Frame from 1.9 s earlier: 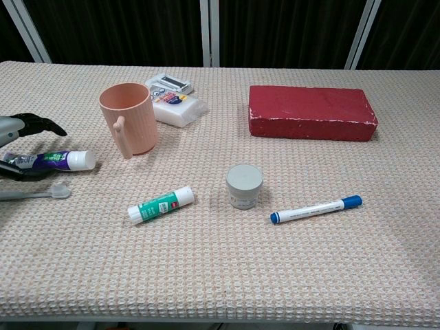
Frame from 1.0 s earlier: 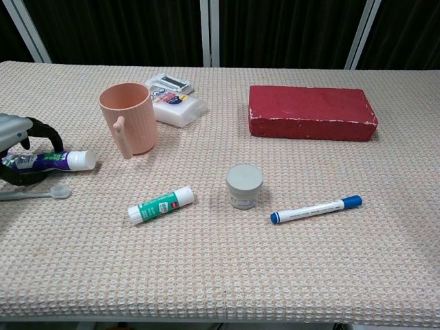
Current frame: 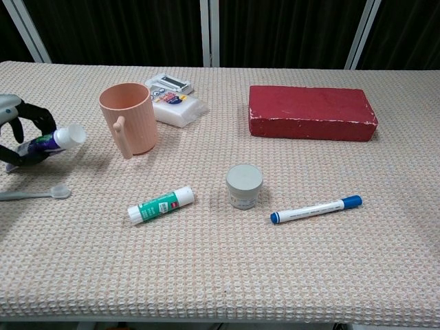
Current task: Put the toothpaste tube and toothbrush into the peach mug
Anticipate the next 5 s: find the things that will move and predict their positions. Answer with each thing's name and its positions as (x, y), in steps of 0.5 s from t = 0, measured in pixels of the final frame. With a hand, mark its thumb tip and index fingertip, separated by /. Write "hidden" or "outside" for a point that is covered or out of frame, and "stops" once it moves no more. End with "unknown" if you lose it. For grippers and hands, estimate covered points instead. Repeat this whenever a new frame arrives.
purple toothpaste tube: (47, 145) (1, 69) (33, 14) (104, 34) (123, 52) (119, 56) (113, 63) (110, 75) (112, 85) (115, 97) (115, 97)
five-fingered robot hand: (48, 154)/(52, 135) outside (37, 4)/(33, 1) (108, 35)/(101, 23) (127, 56)/(120, 37) (125, 61)/(114, 38) (118, 67)/(105, 43) (114, 79)/(102, 57) (109, 77)/(107, 63) (100, 65)/(117, 58) outside

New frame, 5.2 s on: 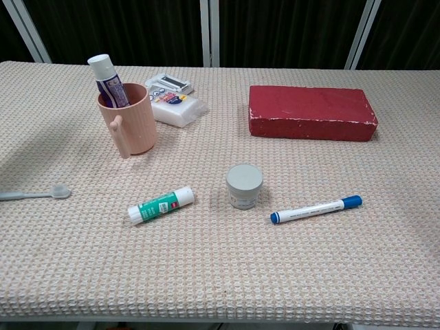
gray toothbrush: (22, 195) (22, 195) (22, 195) (21, 197) (13, 189) (10, 173) hidden (65, 7) (112, 15) (111, 25) (116, 45)
five-fingered robot hand: outside outside (2, 204)/(21, 186) (3, 206)/(12, 195) (4, 195)/(12, 187) (3, 179)/(10, 170) outside outside (111, 7)/(116, 5) (111, 24)/(113, 19) (110, 37)/(112, 29)

